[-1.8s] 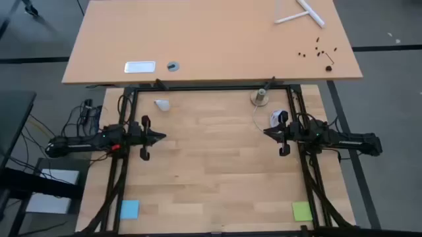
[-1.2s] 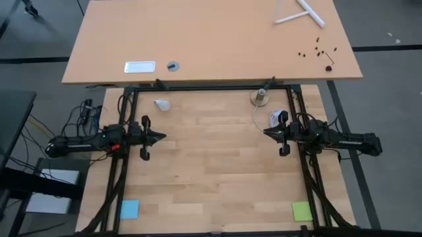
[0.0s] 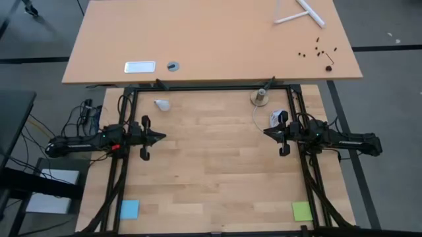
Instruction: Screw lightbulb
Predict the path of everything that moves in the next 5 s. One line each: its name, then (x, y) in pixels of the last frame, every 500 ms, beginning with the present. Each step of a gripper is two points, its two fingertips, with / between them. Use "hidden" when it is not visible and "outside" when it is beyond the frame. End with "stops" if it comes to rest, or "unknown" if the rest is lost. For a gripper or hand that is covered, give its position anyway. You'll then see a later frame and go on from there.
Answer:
white lightbulb: (162, 105) (162, 105) (162, 105) (162, 105) (162, 105) hidden hidden (162, 105) (165, 104) (170, 104) (174, 103)
robot's left gripper: (166, 136)/(166, 136) (166, 136)/(166, 136) (164, 132)/(164, 132) (167, 122)/(168, 127) (175, 114)/(177, 119) (179, 108)/(182, 115) (160, 92)/(163, 95) (156, 98)/(156, 98) (163, 104)/(163, 104) (176, 110)/(176, 111) (166, 100)/(166, 100)

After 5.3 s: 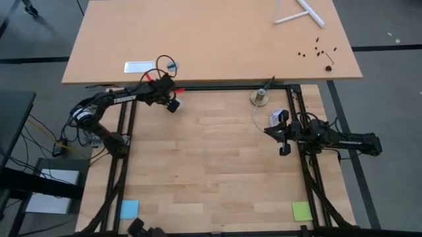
white lightbulb: (176, 103) (175, 104) (175, 104) (176, 103) (181, 108) (186, 112) (192, 116) (197, 120) (198, 123) (200, 130) (199, 134)
robot's left gripper: (166, 98)/(166, 98) (167, 99)/(167, 99) (166, 102)/(168, 106) (170, 103)/(172, 109) (174, 109)/(176, 114) (184, 117)/(185, 122) (190, 115)/(191, 120) (192, 120)/(193, 126) (192, 121)/(194, 128) (195, 114)/(197, 121) (205, 108)/(206, 116)
robot's right gripper: (264, 131)/(264, 129) (265, 130)/(265, 128) (265, 130)/(265, 128) (265, 130)/(265, 128) (265, 130)/(265, 128) (268, 113)/(269, 111) (263, 108)/(268, 104) (259, 107)/(265, 103) (258, 108)/(265, 103) (257, 94)/(266, 89) (256, 92)/(265, 88)

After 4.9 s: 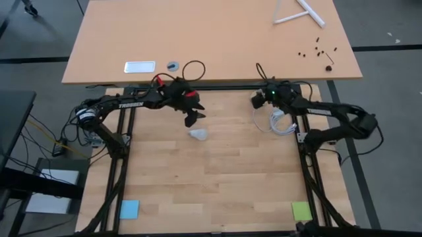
white lightbulb: (198, 134) (199, 132) (199, 127) (200, 125) (200, 127) (200, 131) (200, 132) (199, 129) (200, 126) (199, 127) (199, 130)
lamp socket with round base: (260, 97) (257, 98) (242, 103) (232, 120) (227, 133) (223, 143) (220, 149) (222, 149) (224, 149) (227, 150) (229, 152)
coiled white power cord: (279, 122) (279, 122) (276, 123) (271, 127) (266, 131) (263, 137) (261, 140) stops
robot's left gripper: (204, 109)/(205, 116) (204, 105)/(205, 112) (206, 100)/(207, 107) (210, 111)/(211, 119) (213, 123)/(213, 131) (211, 137)/(212, 145) (211, 146)/(213, 154) (217, 144)/(220, 151) (223, 144)/(226, 151) stops
robot's right gripper: (257, 93)/(265, 88) (253, 96)/(260, 93) (238, 100)/(242, 96) (229, 118)/(231, 112) (222, 142)/(223, 135) (216, 151)/(216, 139) (225, 141)/(226, 128) (226, 145)/(227, 133) (221, 148)/(221, 137) (230, 148)/(230, 137) (236, 149)/(236, 144)

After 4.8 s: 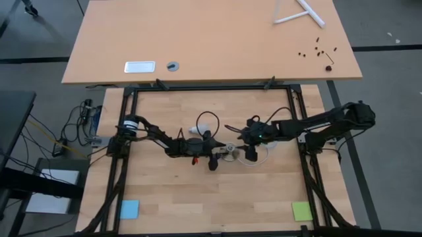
lamp socket with round base: (230, 151) (227, 153) (224, 154) (223, 155) (219, 156) (218, 157) (210, 159) (201, 163) (195, 169) stops
coiled white power cord: (263, 141) (262, 142) (261, 143) (260, 144) (259, 146) (259, 146) (253, 150) (246, 155) (240, 161) stops
robot's left gripper: (226, 145)/(228, 153) (226, 147)/(228, 155) (225, 149)/(227, 157) (224, 151)/(225, 159) (219, 150)/(220, 159) (218, 152)/(219, 161) (218, 151)/(219, 158) (203, 157)/(204, 163) (194, 165)/(194, 172) stops
robot's right gripper: (237, 148)/(238, 139) (229, 155)/(229, 154) (228, 154)/(228, 154) (228, 152)/(228, 151) (228, 152)/(228, 151) (226, 151)/(226, 151) (226, 151)/(226, 151) (220, 139)/(220, 138) (206, 136)/(207, 128) (201, 137)/(204, 124) (198, 139)/(199, 128)

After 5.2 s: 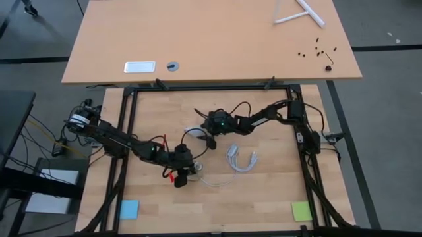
white lightbulb: (196, 132) (196, 132) (194, 133) (194, 134) (195, 131) (196, 124) (196, 121) (195, 127) (194, 132) stops
robot's right gripper: (197, 137)/(198, 127) (200, 138)/(201, 129) (197, 138)/(199, 126) (194, 139)/(196, 126) (192, 137)/(197, 124) (195, 128)/(199, 116) (197, 127)/(200, 114) (197, 129)/(199, 117) (196, 135)/(197, 122) (194, 133)/(198, 121) (193, 136)/(197, 124)

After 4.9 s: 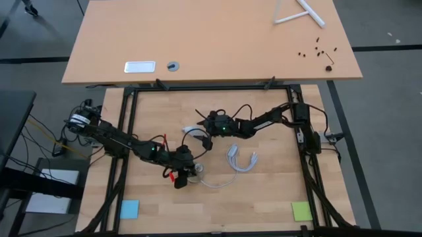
white lightbulb: (193, 132) (192, 134) (191, 132) (191, 128) (186, 129) (184, 131) (183, 132) (183, 131) (184, 130) (186, 129) (187, 127)
robot's right gripper: (193, 136)/(197, 124) (193, 140)/(197, 127) (192, 138)/(195, 125) (191, 135)/(195, 121) (190, 137)/(194, 125) (188, 139)/(190, 126) (188, 142)/(189, 129) (187, 143)/(189, 130) (180, 141)/(183, 128) (184, 140)/(186, 127) (190, 135)/(192, 122)

